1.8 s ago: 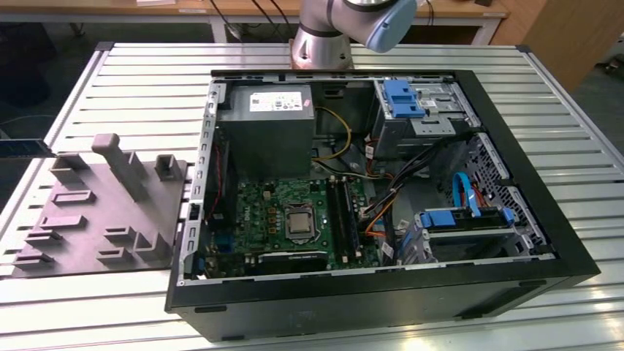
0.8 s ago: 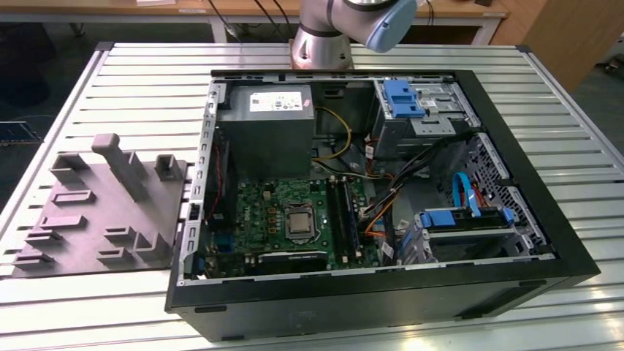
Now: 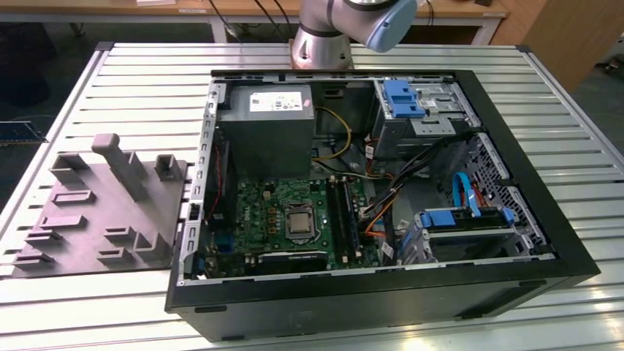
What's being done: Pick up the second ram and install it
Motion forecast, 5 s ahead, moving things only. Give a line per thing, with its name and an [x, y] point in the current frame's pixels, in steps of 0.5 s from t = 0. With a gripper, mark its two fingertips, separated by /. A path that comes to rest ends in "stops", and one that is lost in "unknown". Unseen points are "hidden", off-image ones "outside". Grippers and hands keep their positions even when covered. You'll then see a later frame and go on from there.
blue RAM stick: [19, 132] [27, 132] [35, 132] [44, 131] [55, 131] [69, 130] [89, 129] [112, 129] [136, 128] [159, 127] [182, 127]
gripper: outside outside outside [7, 139]/[5, 141] [28, 138]/[26, 141] [52, 137]/[51, 140] [76, 137]/[75, 139] [101, 136]/[100, 138] [125, 135]/[124, 138] [148, 134]/[147, 137] [172, 134]/[171, 136]

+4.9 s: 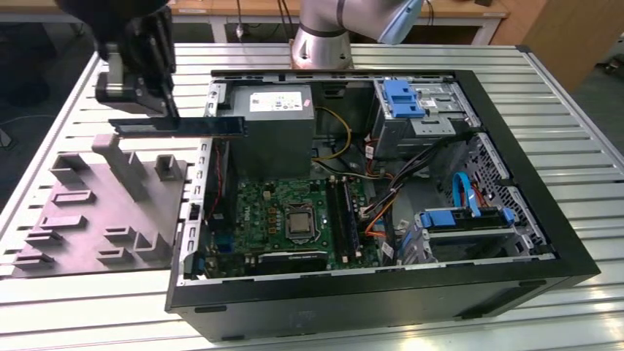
blue RAM stick: [177, 127] [198, 126] [220, 126] [243, 125] [263, 125] [285, 124] [296, 126] [300, 128] [304, 131] [308, 134] [311, 137]
gripper: [167, 134]/[166, 136] [191, 133]/[190, 136] [214, 132]/[213, 135] [236, 132]/[236, 134] [259, 131]/[259, 133] [282, 130]/[281, 133] [303, 130]/[303, 132] [306, 130]/[306, 132] [306, 132]/[306, 135] [306, 139]/[306, 141] [306, 144]/[306, 147]

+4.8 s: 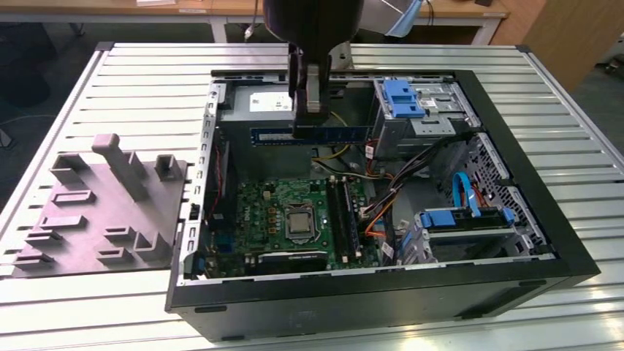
blue RAM stick: [311, 136] [310, 140] [310, 145] [309, 150] [309, 152] [308, 155] [308, 158] [308, 161] [308, 165] stops
gripper: [306, 142]/[306, 144] [306, 148]/[306, 150] [306, 153]/[306, 155] [306, 158]/[306, 160] [306, 160]/[306, 162] [305, 163]/[306, 165] [305, 167]/[306, 169] [305, 171]/[306, 173] [305, 174]/[306, 177] [305, 177]/[306, 180] [305, 180]/[306, 182]

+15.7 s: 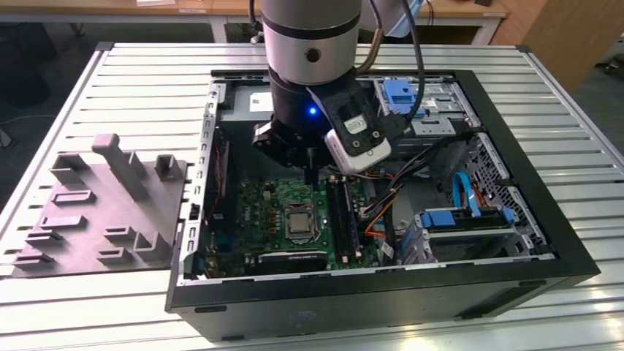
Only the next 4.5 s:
blue RAM stick: [311, 184] [317, 185] [322, 185] [326, 186] [327, 188] [329, 189] [330, 191] [332, 192] stops
gripper: [319, 191]/[316, 191] [321, 191]/[318, 192] [328, 192]/[326, 192] [332, 194]/[330, 194] [334, 196]/[331, 196] [336, 197]/[333, 197] [337, 198]/[334, 198] stops

